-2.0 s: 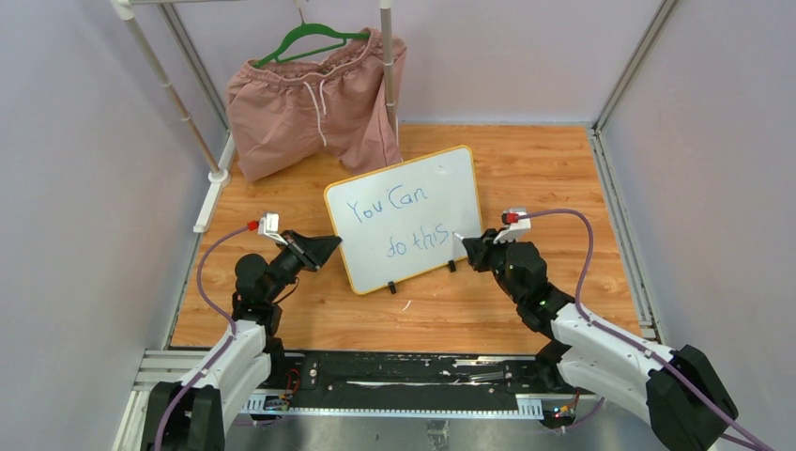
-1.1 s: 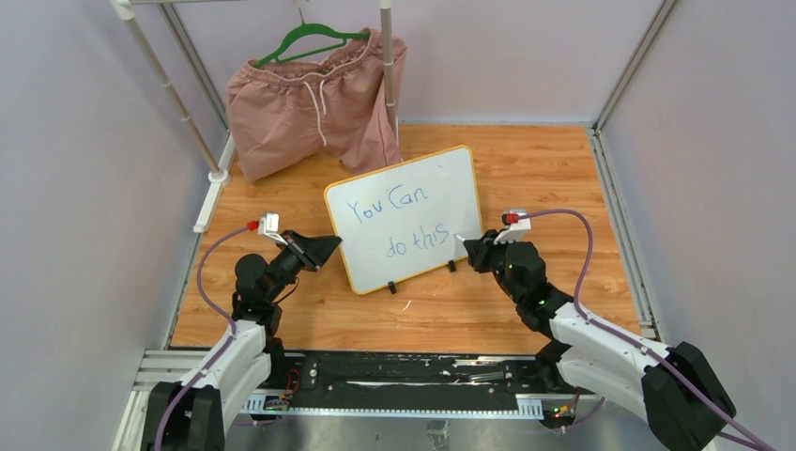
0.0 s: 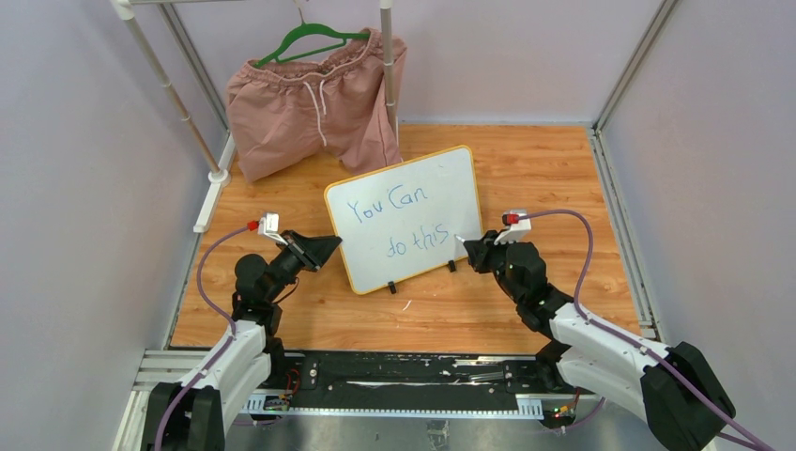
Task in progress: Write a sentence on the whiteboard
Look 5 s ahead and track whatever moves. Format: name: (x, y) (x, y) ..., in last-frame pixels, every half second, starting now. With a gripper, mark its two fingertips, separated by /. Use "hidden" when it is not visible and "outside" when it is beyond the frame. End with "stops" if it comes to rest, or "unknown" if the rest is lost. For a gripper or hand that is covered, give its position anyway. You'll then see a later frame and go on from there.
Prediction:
white marker: (468, 243) (471, 244) (474, 248) (477, 255) (479, 259) (482, 259) (485, 258) (487, 260) stops
robot's left gripper: (338, 237)/(339, 237) (338, 237)/(339, 237) (338, 237)/(339, 237) (335, 238)/(339, 238) (328, 238)/(338, 237) (291, 241)/(314, 229) (292, 247)/(323, 237) (344, 287)/(380, 292) (379, 293)/(408, 295) (383, 297)/(404, 299) (379, 291)/(397, 291)
robot's right gripper: (468, 241)/(470, 241) (470, 241)/(472, 241) (475, 236)/(478, 236) (477, 253)/(479, 252) (477, 256)/(479, 255) (480, 255)/(482, 254) (482, 257)/(484, 256) (486, 259)/(488, 258) stops

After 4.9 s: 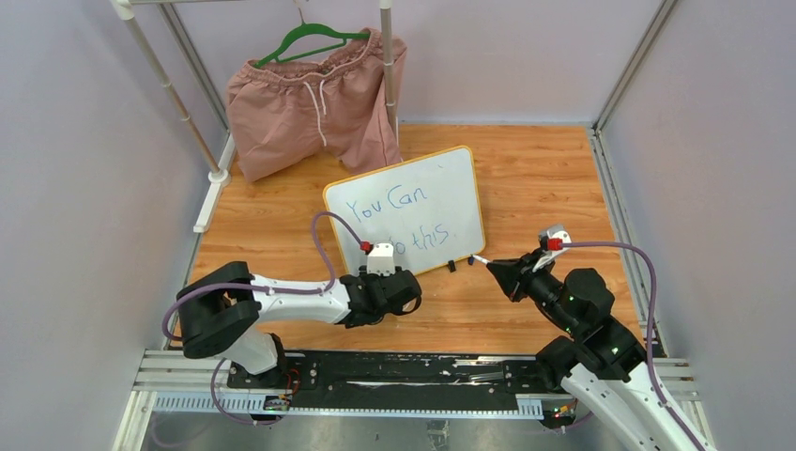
yellow-framed whiteboard: (407, 219) (407, 218) (407, 213) (393, 210) (381, 207) (372, 213) stops
white marker: (491, 264) (491, 264) (491, 264) (491, 264) (491, 264) (491, 264) (494, 264) (522, 261) (551, 258) (578, 255) (578, 254)
robot's left gripper: (378, 292)/(396, 292) (385, 289)/(400, 288) (385, 283)/(391, 282) (370, 279)/(375, 277) (356, 273)/(361, 271) (344, 281)/(355, 277) (348, 287)/(375, 288) (437, 269)/(464, 285) (476, 266)/(498, 280) (474, 255)/(493, 263) (464, 254)/(482, 261)
robot's right gripper: (490, 262)/(492, 261) (490, 262)/(492, 261) (490, 262)/(492, 261) (490, 262)/(492, 261) (490, 262)/(492, 261) (490, 262)/(493, 261) (492, 262)/(494, 261) (536, 247)/(539, 247) (566, 250)/(569, 250) (577, 250)/(580, 249) (577, 250)/(580, 250)

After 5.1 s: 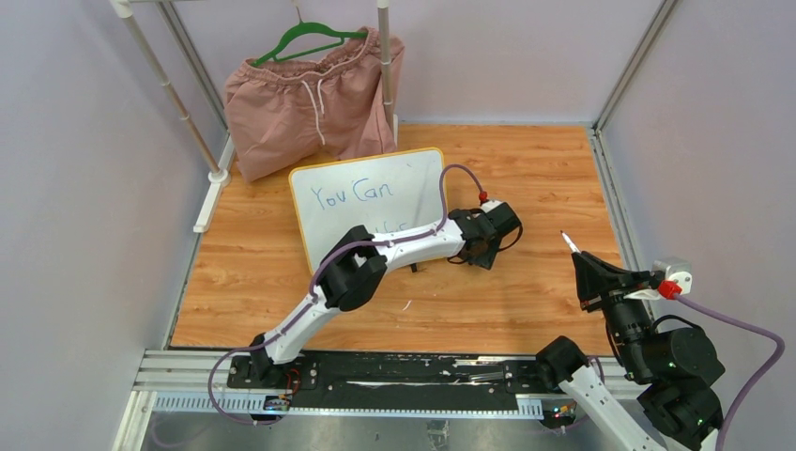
robot's left gripper: (465, 255)/(483, 261) (465, 253)/(481, 258) (464, 252)/(477, 256) (464, 252)/(476, 257) (466, 252)/(474, 256) (468, 253)/(473, 255) (447, 281)/(452, 284) (427, 309)/(432, 311) stops

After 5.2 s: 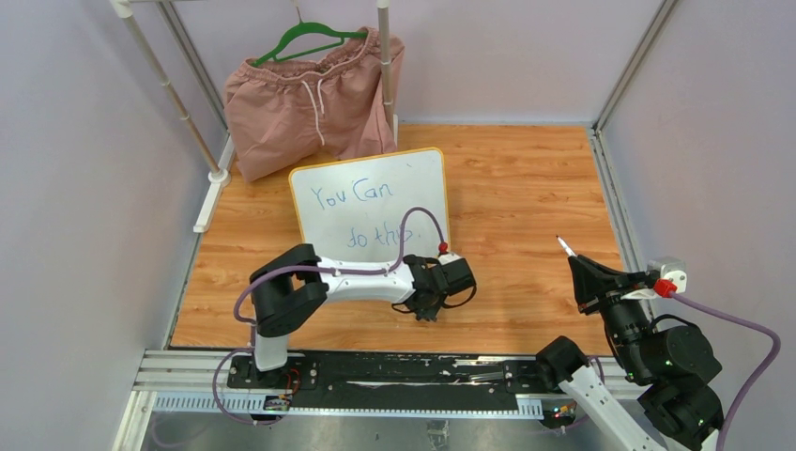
white marker: (575, 258) (555, 249) (512, 230) (452, 204) (431, 192) (411, 202) (393, 199) (391, 190) (384, 189) (379, 189) (377, 188)
blue marker cap: hidden (408, 244) (383, 210) (352, 169) (346, 139) (345, 133) (339, 133) (335, 139) (330, 142) stops
robot's left gripper: (420, 309)/(424, 311) (417, 269)/(422, 270) (368, 199)/(372, 199) (339, 166)/(343, 167) (346, 136)/(347, 136) (345, 127)/(344, 127) (337, 129)/(335, 130) (336, 135)/(334, 136) (331, 137)/(328, 138) stops
robot's right gripper: (573, 254)/(577, 253) (560, 247)/(563, 246) (503, 219)/(506, 218) (429, 199)/(432, 197) (434, 183)/(436, 180) (410, 196)/(413, 193) (385, 201)/(388, 198) (392, 188)/(395, 184) (380, 189)/(384, 185) (374, 189)/(378, 185) (373, 188)/(376, 185)

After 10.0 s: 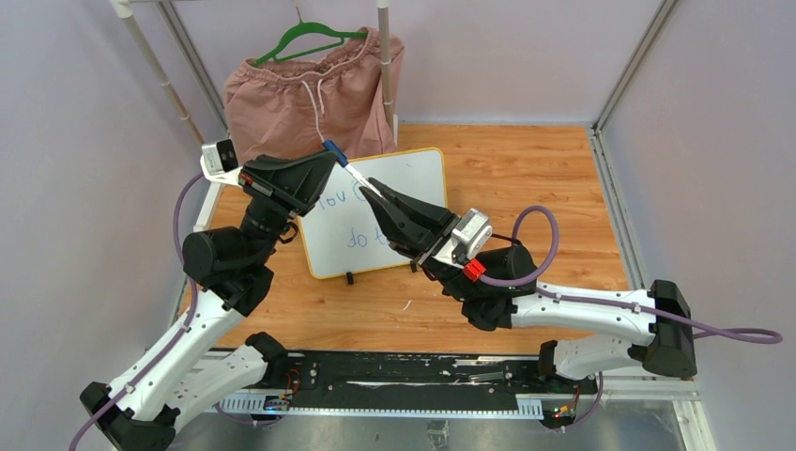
white marker: (367, 184) (363, 182) (359, 179) (356, 178) (354, 177) stops
robot's left gripper: (336, 148)/(333, 150) (337, 148)/(334, 149) (337, 147)/(334, 148) (337, 147)/(334, 148) (336, 146)/(333, 147) (336, 147)/(333, 148) (335, 147)/(332, 148) (337, 147)/(333, 148) (341, 149)/(338, 150) (339, 151)/(336, 152) (351, 163)/(345, 165)
robot's right gripper: (363, 185)/(366, 181) (359, 181)/(362, 178) (354, 178)/(358, 175) (350, 177)/(354, 174) stops

